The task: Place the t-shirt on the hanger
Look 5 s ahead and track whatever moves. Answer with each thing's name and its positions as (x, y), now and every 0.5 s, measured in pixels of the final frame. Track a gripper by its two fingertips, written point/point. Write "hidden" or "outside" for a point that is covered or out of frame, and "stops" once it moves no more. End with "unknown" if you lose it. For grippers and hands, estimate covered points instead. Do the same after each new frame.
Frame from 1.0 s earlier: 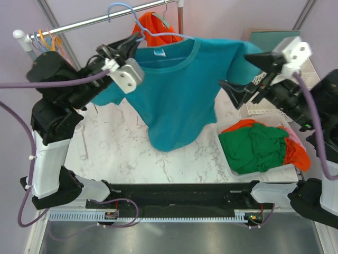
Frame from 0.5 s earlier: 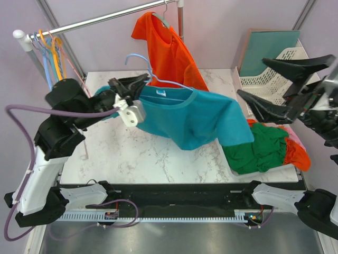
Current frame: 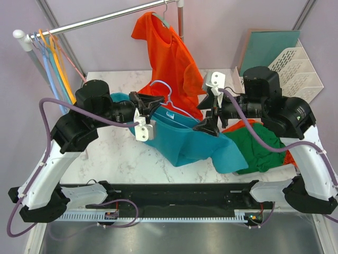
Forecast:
teal t-shirt: (182, 134) (183, 137) (185, 136) (188, 135) (190, 133) (190, 121) (184, 104) (169, 79) (164, 75) (164, 79) (164, 79)
light blue hanger: (170, 108) (173, 111) (178, 111) (183, 110) (189, 109) (184, 82) (171, 49) (160, 25) (156, 23) (156, 30) (156, 31)
robot's left gripper: (165, 100)/(165, 100) (167, 102)/(167, 102) (168, 103)/(168, 128) (135, 97)/(146, 124) (107, 73)/(131, 94) (105, 67)/(130, 84) (87, 73)/(115, 86) (90, 76)/(117, 89) (92, 80)/(119, 93) (123, 103)/(140, 119) (132, 128)/(144, 143)
robot's right gripper: (193, 127)/(197, 107) (197, 132)/(197, 127) (201, 140)/(201, 140) (210, 144)/(210, 144) (219, 125)/(219, 125) (229, 120)/(229, 120) (195, 68)/(195, 68) (175, 34)/(175, 34) (168, 43)/(168, 43) (166, 62)/(183, 53) (208, 104)/(226, 89)

